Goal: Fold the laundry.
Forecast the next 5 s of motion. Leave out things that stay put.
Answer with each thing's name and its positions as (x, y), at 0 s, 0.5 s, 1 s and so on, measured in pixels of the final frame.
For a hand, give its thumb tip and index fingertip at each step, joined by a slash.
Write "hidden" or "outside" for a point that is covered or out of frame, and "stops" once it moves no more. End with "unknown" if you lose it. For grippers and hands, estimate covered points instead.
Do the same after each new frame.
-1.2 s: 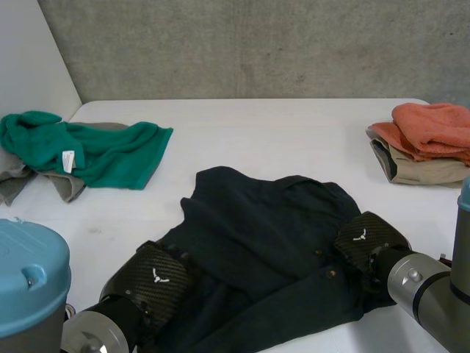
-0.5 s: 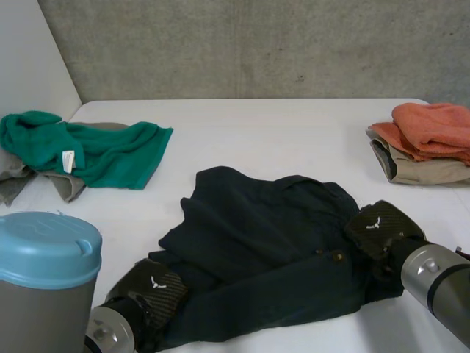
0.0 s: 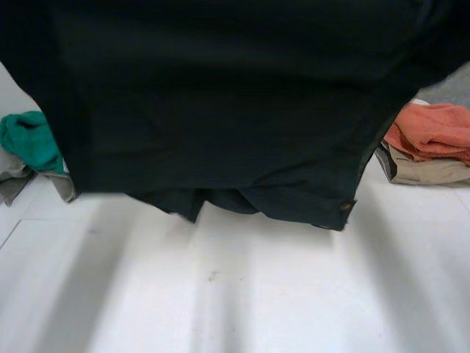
dark navy shorts: (231, 81) (261, 158) (274, 192) (273, 192) (270, 179) (272, 126) (273, 170) (250, 65) (250, 164) (250, 171) (250, 169)
left robot hand: outside (163, 53)/(170, 40) (180, 129)/(191, 70) (230, 290)/(250, 243) (217, 210)/(226, 185) (192, 110)/(202, 88) (163, 114)/(175, 96) outside (174, 203)/(182, 180) (167, 257)/(184, 217) (178, 217)/(191, 195)
right robot hand: outside (361, 85)/(352, 68) (358, 154)/(343, 118) (380, 250)/(349, 217) (354, 204)/(339, 184) (383, 129)/(373, 110) (375, 103)/(361, 87) outside (333, 208)/(318, 186) (347, 218)/(332, 195) (347, 218)/(332, 196)

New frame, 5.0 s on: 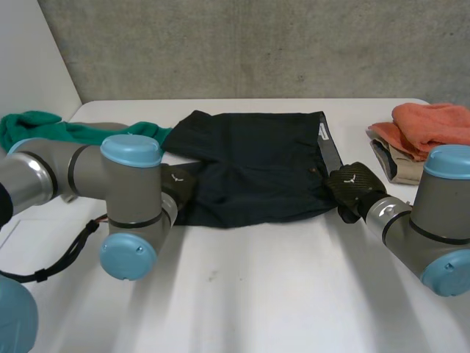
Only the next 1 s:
dark navy shorts: (250, 169) (260, 201) (268, 227)
left robot hand: (178, 217)/(191, 195) (175, 233)/(189, 213) (173, 246)/(187, 228)
right robot hand: (347, 218)/(332, 196) (365, 242)/(348, 220) (378, 261)/(361, 239)

